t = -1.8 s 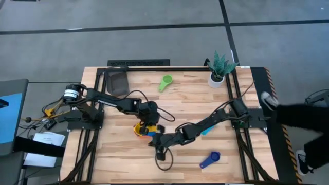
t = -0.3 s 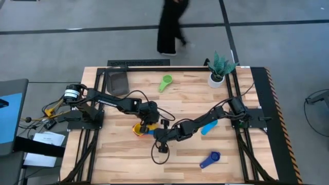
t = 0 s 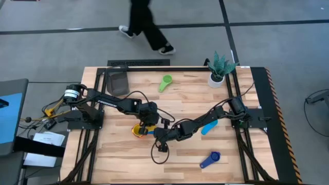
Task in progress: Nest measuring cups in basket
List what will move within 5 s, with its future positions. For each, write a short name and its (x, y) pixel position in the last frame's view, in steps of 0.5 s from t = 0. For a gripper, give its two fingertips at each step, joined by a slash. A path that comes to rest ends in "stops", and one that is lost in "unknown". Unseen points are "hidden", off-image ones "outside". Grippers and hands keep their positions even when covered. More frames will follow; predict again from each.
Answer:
light blue measuring cup: (210, 125) (210, 125) (210, 125) hidden (210, 125) (209, 125) (209, 125) (202, 122) (191, 119) (180, 116) (169, 117)
robot's left gripper: (155, 125)/(155, 125) (155, 126)/(155, 126) (158, 114)/(158, 114) (156, 111)/(156, 111) (157, 110)/(157, 110) (155, 111)/(155, 111) (154, 111)/(154, 111) (155, 111)/(155, 111) (159, 109)/(159, 109) (163, 104)/(163, 107) (165, 101)/(165, 106)
robot's right gripper: (155, 136)/(155, 136) (156, 135)/(156, 135) (174, 125)/(176, 120) (202, 118)/(207, 114) (210, 117)/(215, 114) (215, 117)/(221, 115) (215, 120)/(219, 118) (212, 118)/(212, 118) (192, 114)/(192, 114) (183, 107)/(183, 107) (172, 109)/(172, 109)

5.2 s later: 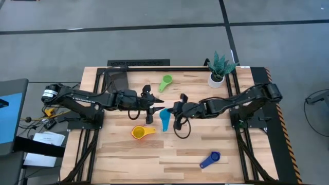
light blue measuring cup: (165, 118) (159, 119) (160, 117) (161, 114) (157, 111) (146, 116) (141, 125) (141, 130) (138, 123) (134, 111) (132, 109)
robot's left gripper: (164, 101)/(165, 106) (161, 106)/(161, 110) (159, 107)/(159, 111) (158, 109)/(158, 109) (156, 106)/(156, 106) (143, 119)/(143, 119) (134, 126)/(134, 126) (135, 136)/(135, 136) (133, 128)/(133, 128) (130, 113)/(130, 113) (129, 112)/(129, 112)
robot's right gripper: (167, 110)/(167, 110) (161, 111)/(161, 111) (161, 111)/(161, 111) (161, 111)/(161, 111) (162, 109)/(163, 107) (169, 102)/(171, 99) (169, 98)/(171, 95) (168, 98)/(170, 95) (171, 96)/(173, 94) (171, 93)/(173, 91) (172, 81)/(176, 79)

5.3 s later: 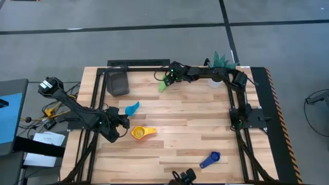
light blue measuring cup: (132, 109) (134, 111) (138, 112) (141, 114) stops
green measuring cup: (166, 83) (167, 86) (169, 92) (167, 98) (155, 103) (149, 108) stops
robot's left gripper: (129, 115)/(129, 115) (126, 116)/(126, 116) (129, 117)/(131, 119) (130, 111)/(134, 115) (136, 107)/(139, 111) (143, 108)/(145, 113) (145, 104)/(147, 109) (148, 105)/(148, 105) (148, 105)/(148, 105) (148, 107)/(148, 107) (147, 109)/(147, 109)
robot's right gripper: (169, 80)/(174, 78) (171, 82)/(174, 80) (173, 82)/(173, 82) (166, 92)/(166, 92) (157, 99)/(157, 99) (151, 105)/(151, 105) (150, 108)/(150, 107) (150, 105)/(150, 105) (150, 105)/(150, 105) (150, 105)/(150, 105) (149, 108)/(150, 106)

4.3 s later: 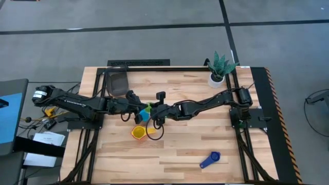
green measuring cup: (148, 108) (147, 109) (147, 110) (145, 116) (143, 127) (143, 132) (142, 133) (137, 131) stops
robot's left gripper: (148, 106)/(148, 106) (148, 108)/(148, 108) (146, 110)/(146, 110) (139, 114)/(139, 114) (135, 126)/(135, 126) (137, 131)/(137, 131) (136, 130)/(136, 131) (130, 122)/(131, 123) (136, 111)/(137, 113) (145, 107)/(145, 109) (148, 107)/(147, 112)
robot's right gripper: (150, 105)/(150, 105) (150, 106)/(150, 105) (150, 108)/(150, 106) (152, 106)/(153, 104) (155, 100)/(156, 99) (155, 100)/(156, 98) (155, 99)/(156, 98) (156, 100)/(157, 98) (167, 108)/(168, 106) (177, 109)/(178, 108) (178, 117)/(179, 115)

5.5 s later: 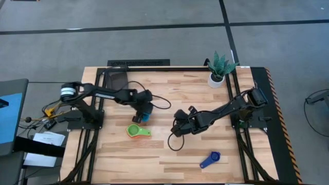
light blue measuring cup: (143, 114) (152, 107) (159, 100) (159, 95) (158, 95) (158, 95) (160, 99) (157, 110) (146, 124) (139, 132) (138, 130)
robot's left gripper: (149, 110)/(147, 115) (151, 109)/(151, 109) (162, 96)/(162, 96) (157, 91)/(157, 91) (156, 93)/(156, 93) (155, 92)/(155, 92) (155, 95)/(155, 98) (156, 100)/(157, 107) (149, 102)/(149, 110) (144, 104)/(144, 111) (140, 103)/(141, 110)
robot's right gripper: (177, 118)/(178, 117) (176, 118)/(177, 116) (172, 120)/(173, 119) (166, 112)/(169, 109) (159, 108)/(164, 101) (161, 105)/(162, 104) (169, 107)/(169, 107) (169, 118)/(169, 118) (160, 131)/(160, 131) (150, 138)/(150, 138) (150, 131)/(150, 131)

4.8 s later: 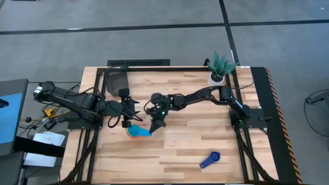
robot's left gripper: (140, 103)/(140, 110) (141, 102)/(141, 109) (141, 101)/(141, 108) (140, 103)/(141, 110) (137, 109)/(138, 116) (133, 108)/(134, 112) (134, 112)/(136, 116) (139, 112)/(140, 116) (140, 109)/(141, 113) stops
robot's right gripper: (150, 134)/(150, 134) (150, 132)/(150, 132) (150, 133)/(150, 132) (150, 129)/(150, 128) (149, 123)/(149, 122) (153, 114)/(153, 113) (172, 115)/(172, 113) (188, 124)/(189, 123) (206, 139)/(207, 137) (219, 155)/(224, 152) (218, 159)/(221, 158)

